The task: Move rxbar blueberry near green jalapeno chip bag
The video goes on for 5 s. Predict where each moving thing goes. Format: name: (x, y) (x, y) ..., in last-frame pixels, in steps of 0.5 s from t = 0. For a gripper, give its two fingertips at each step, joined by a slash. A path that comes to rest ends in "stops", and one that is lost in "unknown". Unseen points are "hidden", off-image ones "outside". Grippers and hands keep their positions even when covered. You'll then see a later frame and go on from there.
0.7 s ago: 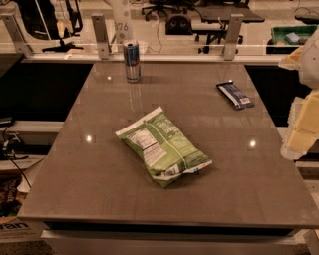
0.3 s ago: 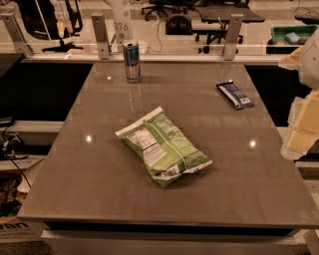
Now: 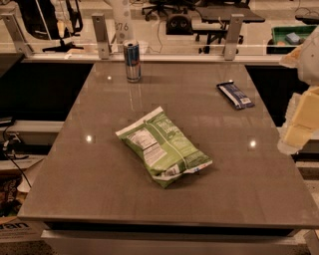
dark blue rxbar blueberry bar: (235, 95) (235, 95) (235, 95) (235, 95) (235, 95) (235, 95) (235, 95) (235, 95) (234, 95) (232, 96) (227, 98)
robot gripper with yellow fingers: (286, 150)/(287, 129) (272, 135)/(274, 118) (258, 123)/(261, 108) (245, 114)/(249, 101) (233, 107)/(238, 97) (227, 107)/(233, 96) (221, 107)/(228, 96) (222, 107)/(231, 96) (222, 106)/(233, 95) (224, 105)/(234, 95) (226, 103)/(232, 96)

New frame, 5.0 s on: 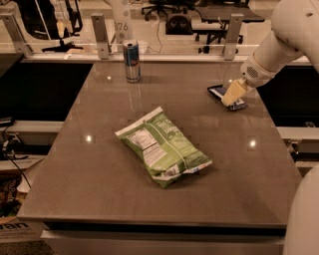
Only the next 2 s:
robot gripper with yellow fingers: (226, 103)/(232, 96) (227, 101)/(231, 97) (222, 108)/(225, 104) (215, 115)/(218, 111) (212, 118)/(215, 114)

